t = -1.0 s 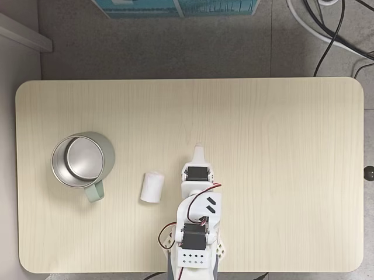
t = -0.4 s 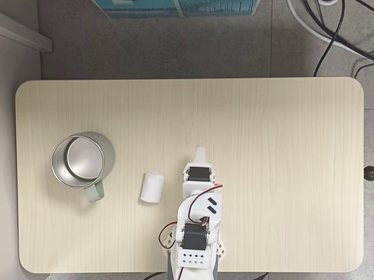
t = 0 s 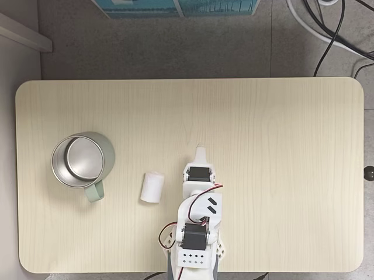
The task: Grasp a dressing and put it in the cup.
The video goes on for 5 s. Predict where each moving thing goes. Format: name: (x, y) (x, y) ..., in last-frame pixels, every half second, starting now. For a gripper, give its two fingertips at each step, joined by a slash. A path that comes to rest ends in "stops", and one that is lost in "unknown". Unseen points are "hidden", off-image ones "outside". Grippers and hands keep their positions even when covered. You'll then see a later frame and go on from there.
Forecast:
white gauze roll: (153, 187) (153, 187) (153, 187) (153, 187) (153, 187) hidden (155, 184) (153, 183) (146, 182) (112, 174) (83, 164)
white robot gripper: (201, 146)/(201, 144) (193, 155)/(198, 153) (136, 183)/(166, 189) (136, 182)/(166, 188) (135, 181)/(167, 187) (140, 190)/(165, 188) (146, 188)/(163, 186) (144, 186)/(162, 186) (137, 183)/(155, 184) (103, 173)/(120, 176) (75, 162)/(92, 167)

